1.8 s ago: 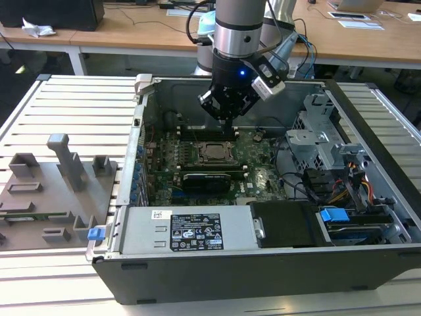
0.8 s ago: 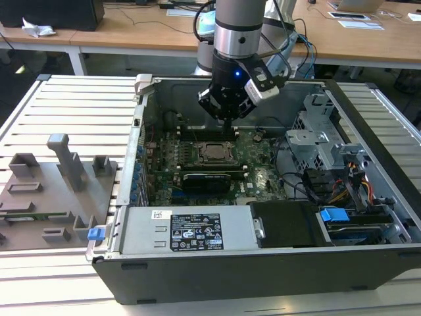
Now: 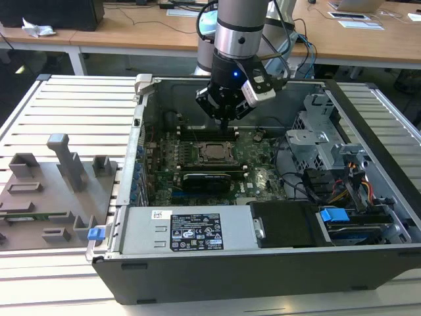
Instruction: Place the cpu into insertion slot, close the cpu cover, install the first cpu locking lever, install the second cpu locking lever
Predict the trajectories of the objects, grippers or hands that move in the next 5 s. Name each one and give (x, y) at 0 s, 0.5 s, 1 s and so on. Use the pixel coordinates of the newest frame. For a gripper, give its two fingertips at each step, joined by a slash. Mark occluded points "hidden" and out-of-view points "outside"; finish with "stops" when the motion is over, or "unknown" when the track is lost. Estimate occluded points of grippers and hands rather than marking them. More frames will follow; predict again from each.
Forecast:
gripper: (222, 133)/(222, 133) (216, 133)/(216, 133) (207, 133)/(207, 133) (198, 133)/(198, 133) (192, 133)/(192, 133) (186, 133)/(186, 133) (184, 130)/(184, 130) (184, 125)/(184, 125) (184, 122)/(183, 122) (184, 123)/(184, 123) (188, 123)/(188, 123)

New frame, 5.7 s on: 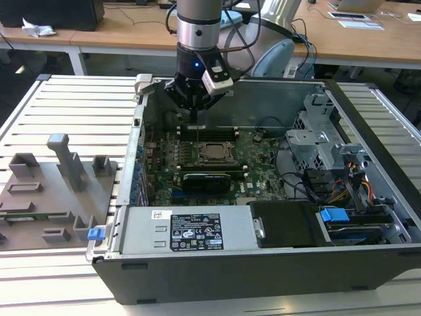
metal cpu locking lever: (198, 131) (201, 132) (204, 134) (207, 135) (211, 137) stops
gripper: (194, 123)/(193, 123) (197, 123)/(197, 123) (202, 123)/(202, 123) (203, 124)/(203, 124) (203, 128)/(203, 128) (203, 131)/(202, 131) stops

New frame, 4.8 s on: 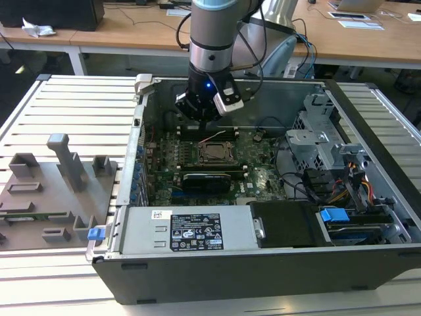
gripper: (202, 132)/(202, 132) (202, 134)/(202, 134) (202, 135)/(202, 135) (202, 138)/(202, 138) (202, 140)/(201, 140) (202, 141)/(201, 141) (203, 141)/(203, 141) (208, 141)/(207, 141) (213, 141)/(212, 141) (217, 141)/(217, 141) (218, 141)/(218, 141)

